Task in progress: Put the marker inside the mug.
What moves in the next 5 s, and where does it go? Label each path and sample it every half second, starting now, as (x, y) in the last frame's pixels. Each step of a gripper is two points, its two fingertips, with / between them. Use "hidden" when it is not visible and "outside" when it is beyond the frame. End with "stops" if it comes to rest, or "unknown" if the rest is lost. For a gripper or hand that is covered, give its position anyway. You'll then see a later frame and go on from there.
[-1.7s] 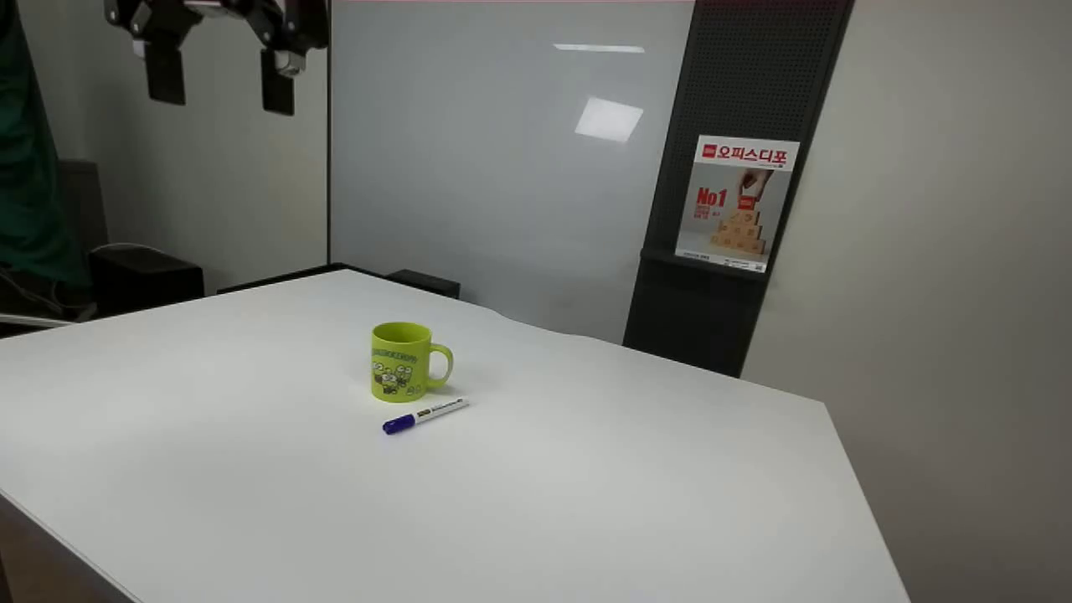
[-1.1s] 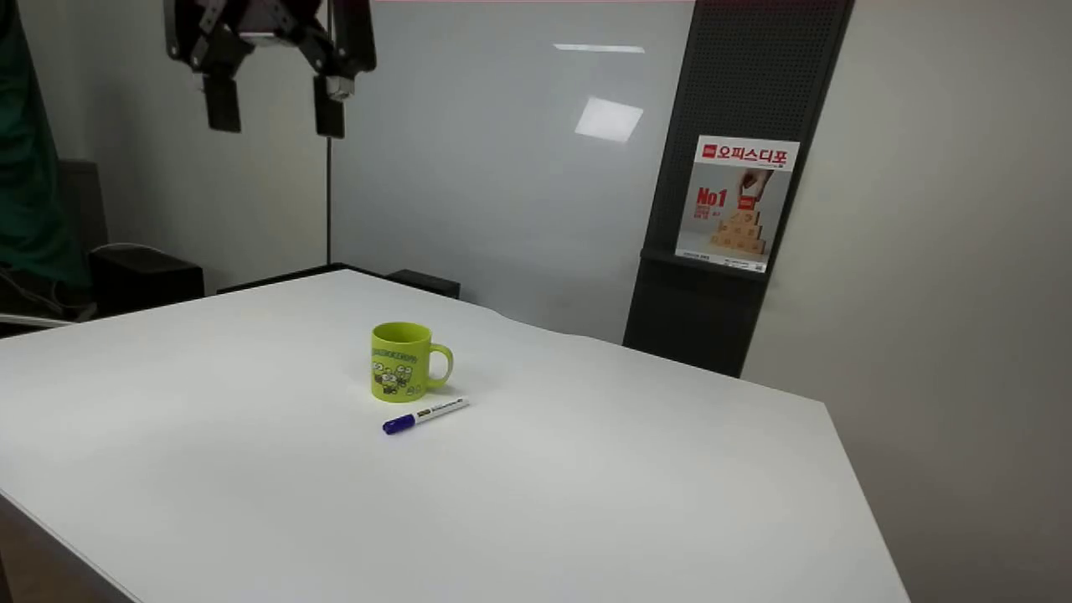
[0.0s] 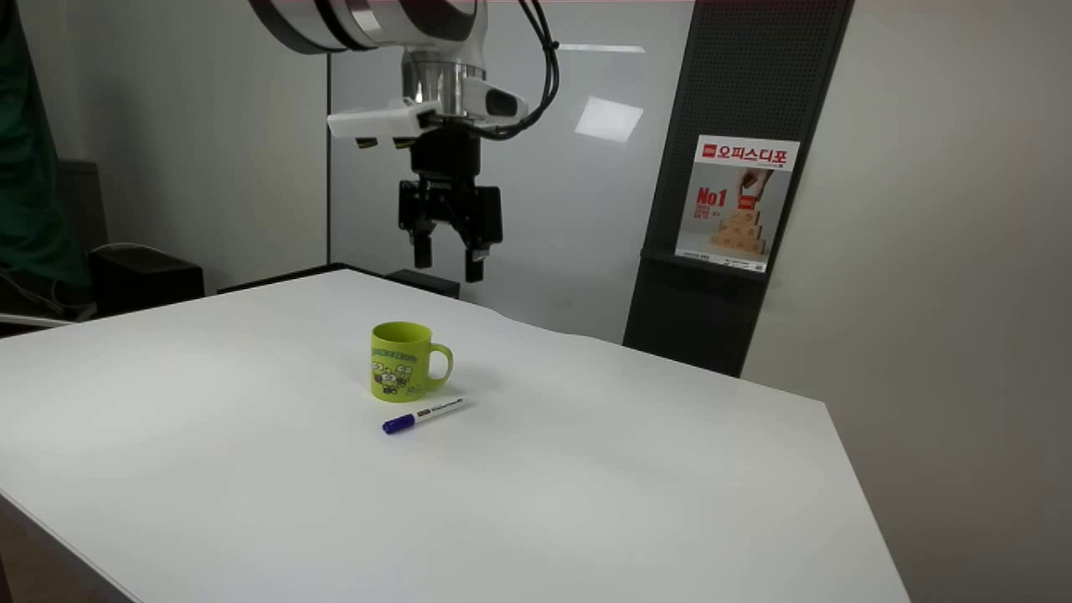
gripper: (473, 281)/(426, 268) (478, 289)/(431, 276) (469, 338)/(429, 317) (448, 388)/(416, 358) (440, 409)/(411, 377) (436, 425)/(408, 391) (432, 443)/(404, 407) (434, 446)/(406, 410) (436, 443)/(407, 409) (433, 443)/(410, 417) (429, 430)/(421, 422)

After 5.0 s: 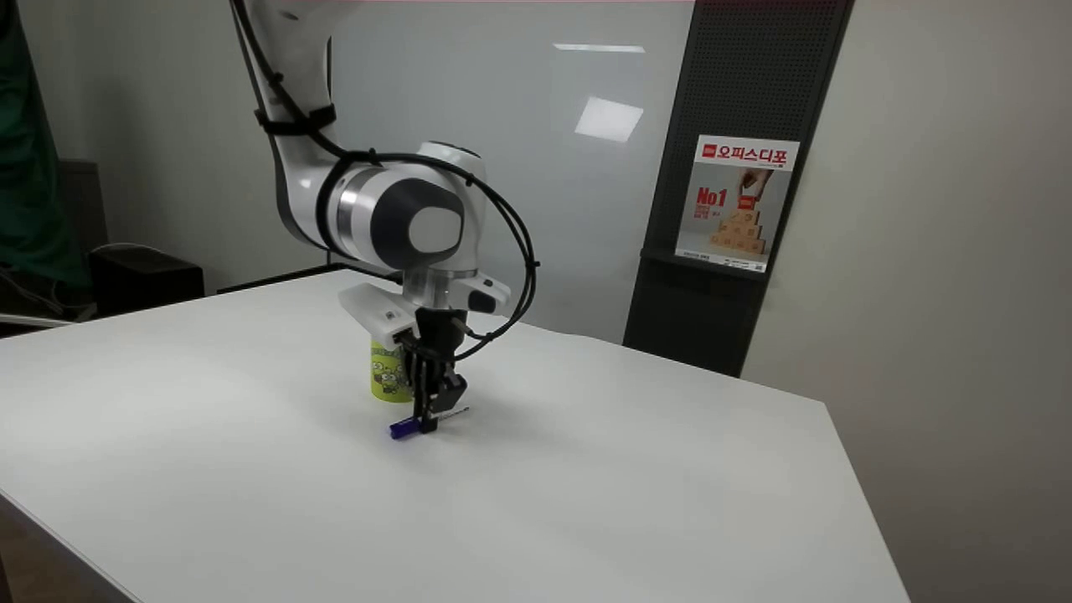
white marker with blue cap: (427, 420) (428, 400) (420, 322) (396, 258) (387, 278) (372, 286) (362, 273) (370, 280) (370, 295) (370, 307) (373, 312)
gripper: (429, 430)/(421, 422) (428, 412)/(421, 406) (420, 325)/(412, 321) (398, 262)/(388, 260) (394, 285)/(384, 282) (375, 296)/(366, 292) (355, 276)/(346, 271) (372, 283)/(364, 279) (367, 301)/(359, 297) (366, 313)/(358, 308) (370, 318)/(363, 314)

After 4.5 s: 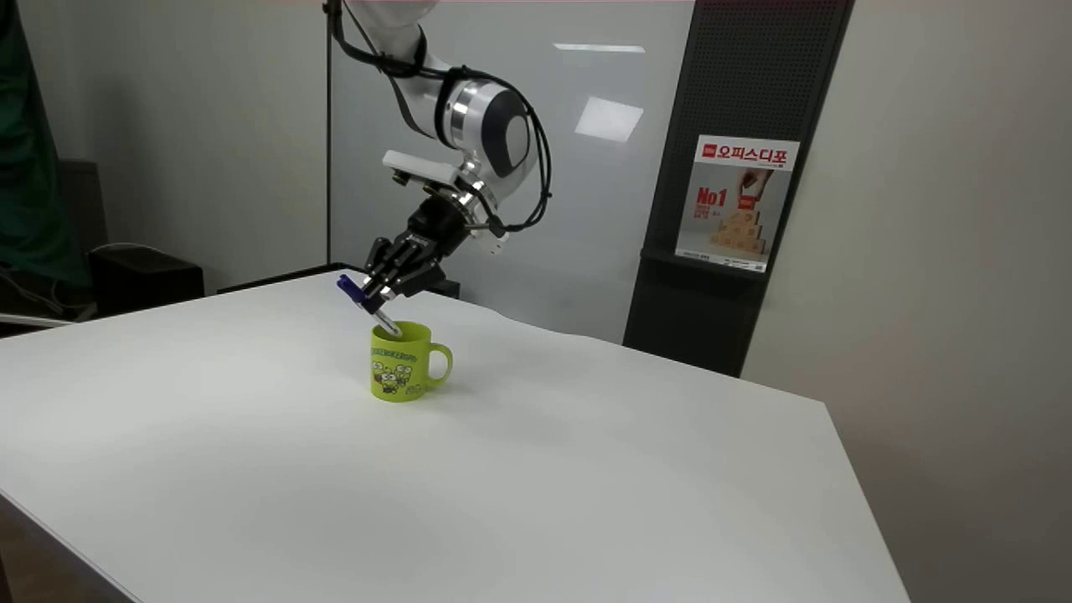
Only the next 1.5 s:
gripper: (365, 312)/(358, 308) (369, 318)/(362, 314) (377, 322)/(369, 317) (399, 324)/(373, 307)

